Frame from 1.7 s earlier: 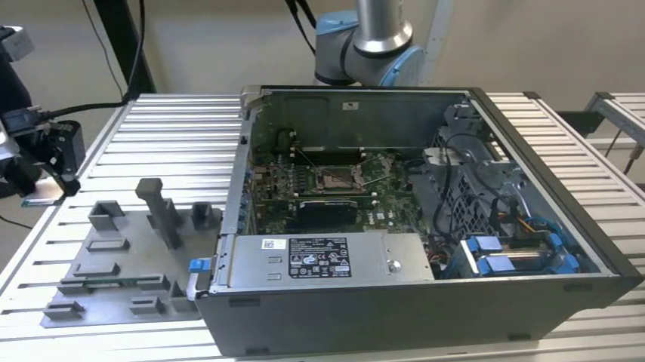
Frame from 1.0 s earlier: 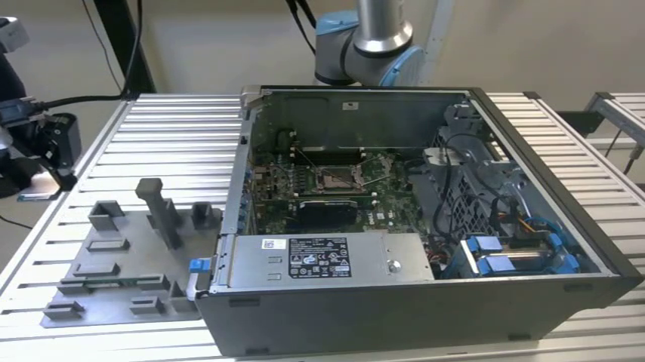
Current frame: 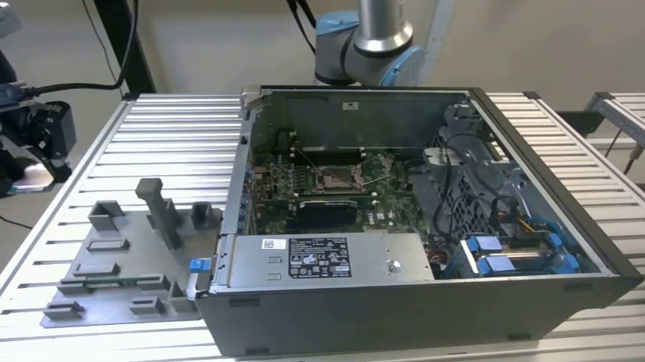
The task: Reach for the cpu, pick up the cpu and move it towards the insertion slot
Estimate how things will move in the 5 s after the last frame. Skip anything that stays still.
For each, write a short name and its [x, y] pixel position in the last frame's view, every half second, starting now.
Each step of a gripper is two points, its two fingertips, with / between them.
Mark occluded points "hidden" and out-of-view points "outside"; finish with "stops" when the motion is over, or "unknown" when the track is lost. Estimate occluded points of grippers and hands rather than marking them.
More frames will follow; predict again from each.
square silver CPU: [31, 179] [26, 173] [20, 165] [13, 154] [6, 144] [3, 141] [3, 141] [6, 141] [11, 141] [18, 141] [20, 141]
gripper: [41, 177]/[41, 177] [38, 173]/[38, 173] [31, 164]/[31, 164] [23, 153]/[23, 153] [15, 142]/[15, 142] [15, 142]/[15, 142] [15, 142]/[15, 142] [16, 142]/[16, 142] [21, 142]/[21, 142] [29, 142]/[29, 142] [30, 142]/[30, 142]

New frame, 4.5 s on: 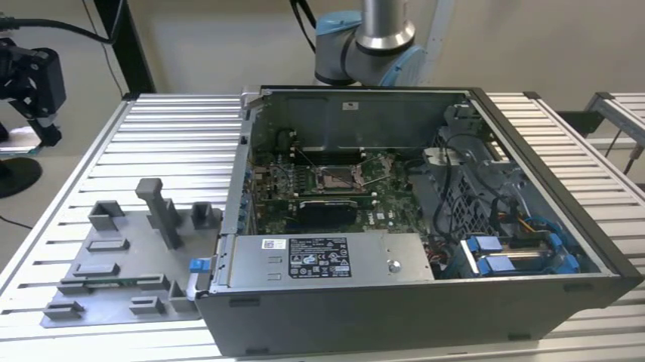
square silver CPU: [18, 141] [20, 141] [22, 141] [23, 141] [30, 141] [39, 141] [49, 140] [59, 140] [69, 140] [79, 139] [89, 139]
gripper: [29, 142]/[29, 142] [30, 142]/[30, 142] [31, 142]/[31, 142] [33, 142]/[33, 142] [40, 142]/[40, 142] [50, 142]/[50, 142] [61, 142]/[61, 142] [70, 142]/[70, 142] [80, 142]/[80, 142] [89, 142]/[89, 142] [98, 142]/[98, 142]

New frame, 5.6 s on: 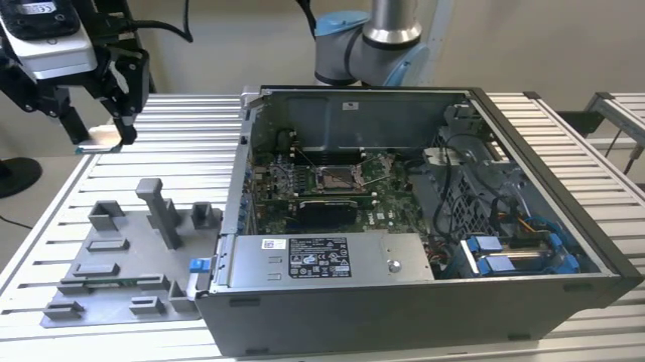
square silver CPU: [100, 139] [109, 139] [118, 138] [127, 138] [136, 138] [146, 138] [156, 137] [165, 137] [177, 137] [193, 136] [208, 136]
gripper: [109, 142]/[109, 142] [118, 142]/[118, 142] [127, 142]/[127, 142] [135, 142]/[135, 142] [144, 142]/[144, 142] [154, 142]/[154, 142] [165, 142]/[165, 142] [173, 142]/[173, 142] [182, 142]/[182, 142] [195, 142]/[195, 142] [212, 142]/[212, 142]

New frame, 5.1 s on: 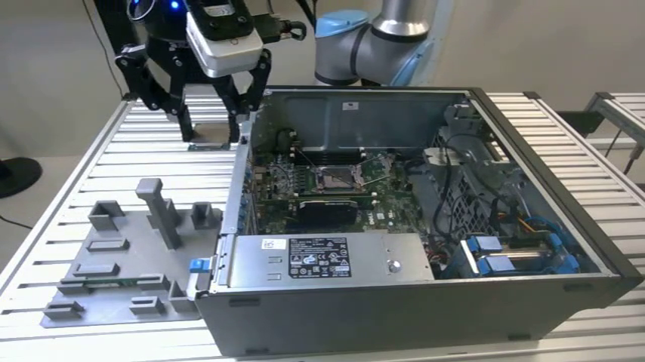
square silver CPU: [211, 136] [231, 135] [249, 135] [269, 134] [288, 134] [305, 134] [320, 133] [334, 133] [348, 132] [362, 132] [367, 131]
gripper: [216, 142]/[216, 142] [235, 142]/[235, 142] [252, 142]/[252, 142] [269, 142]/[269, 142] [289, 142]/[289, 142] [306, 142]/[306, 142] [322, 142]/[322, 142] [338, 142]/[338, 142] [351, 142]/[351, 142] [361, 142]/[361, 142] [366, 142]/[366, 142]

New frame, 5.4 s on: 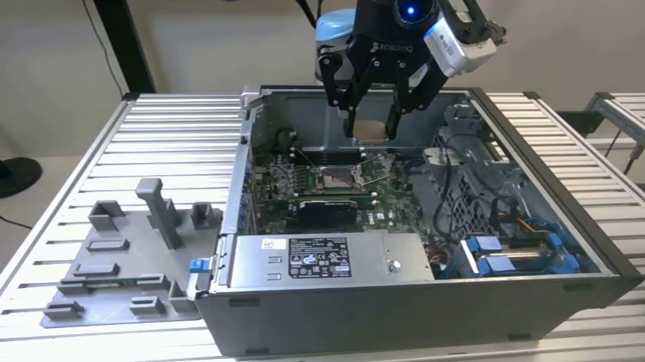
square silver CPU: [369, 131] [369, 131] [368, 128] [367, 123] [365, 117] [362, 109] [360, 104] [357, 99] [355, 94] [353, 89] [351, 86]
gripper: [368, 141]/[368, 141] [368, 141]/[368, 141] [368, 140]/[368, 140] [366, 133]/[366, 133] [364, 125]/[364, 125] [361, 117]/[361, 117] [359, 111]/[359, 111] [357, 106]/[357, 106] [355, 100]/[355, 100] [353, 96]/[353, 96] [351, 92]/[351, 92]

